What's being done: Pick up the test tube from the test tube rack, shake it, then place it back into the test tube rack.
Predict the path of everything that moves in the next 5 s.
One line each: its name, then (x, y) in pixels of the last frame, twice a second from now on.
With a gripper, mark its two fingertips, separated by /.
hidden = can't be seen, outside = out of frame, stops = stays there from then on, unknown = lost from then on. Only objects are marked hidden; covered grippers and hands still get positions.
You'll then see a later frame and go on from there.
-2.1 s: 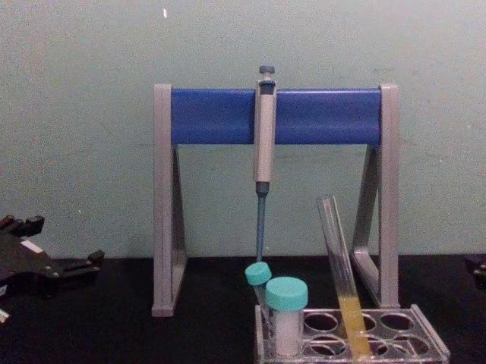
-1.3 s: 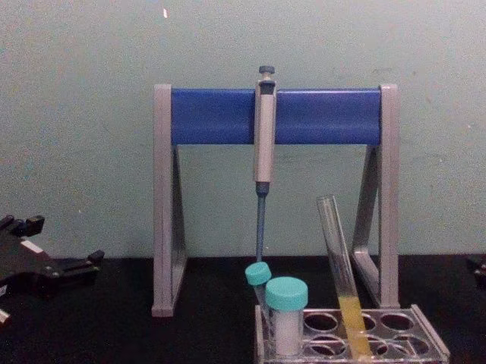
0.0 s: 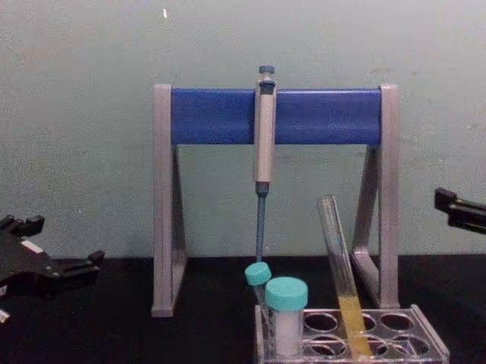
glass test tube with yellow liquid: (345, 281) (345, 281) (345, 281) (345, 281) (345, 281) (345, 281) (346, 281) (347, 281) (347, 281) (348, 279) (360, 244)
robot's right gripper: (440, 196)/outside (374, 211)/(422, 176) (332, 224)/(377, 196) (317, 245)/(362, 217) (312, 261)/(356, 232) (307, 263)/(350, 233) (308, 263)/(350, 234) (317, 256)/(341, 239) (327, 251)/(337, 244) (327, 252)/(337, 245) (340, 215)/(350, 209)

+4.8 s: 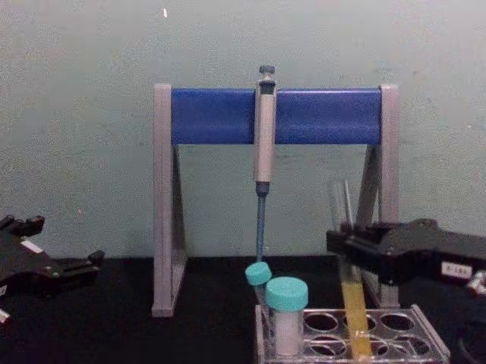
glass test tube with yellow liquid: (350, 271) (375, 202) (409, 155) (383, 167) (388, 196) (423, 205) (411, 172) (385, 164) (395, 155) (404, 147) (370, 152)
robot's right gripper: (332, 238)/(342, 231) (364, 163)/(374, 158) (400, 118)/(412, 114) (379, 125)/(390, 121) (363, 155)/(372, 151) (401, 183)/(411, 172) (395, 138)/(407, 128) (368, 129)/(378, 124) (403, 142)/(412, 137) (408, 114)/(420, 109) (354, 109)/(365, 106)

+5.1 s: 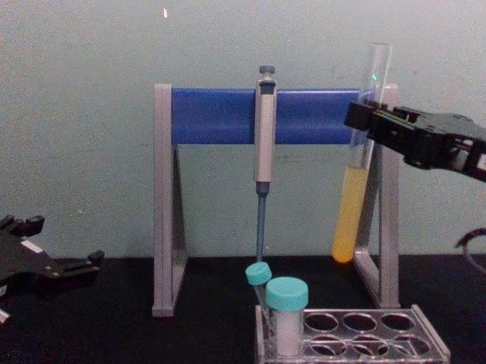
glass test tube with yellow liquid: (361, 153) (415, 182) (401, 182) (388, 181) (390, 185) (384, 191) (370, 213) (362, 236) (356, 254) (351, 269) (349, 276)
robot's right gripper: (353, 111)/(363, 109) (403, 139)/(411, 134) (409, 105)/(421, 99) (359, 111)/(369, 108) (389, 142)/(398, 138) (372, 152)/(381, 148) (357, 177)/(366, 171) (350, 198)/(359, 192) (343, 217)/(352, 211) (335, 235)/(344, 228) (333, 245)/(341, 238)

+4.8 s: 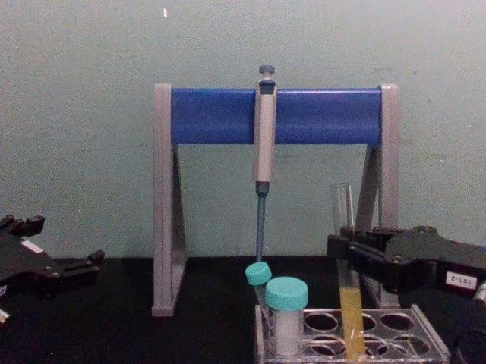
robot's right gripper: (333, 242)/(342, 235) (333, 248)/(341, 242) (334, 251)/(342, 245) (333, 251)/(342, 245) (323, 256)/(347, 238) (317, 262)/(355, 234) (317, 232)/(356, 203) (373, 166)/(425, 152) (414, 252)/(470, 238) (416, 267)/(471, 254) (415, 266)/(471, 252)

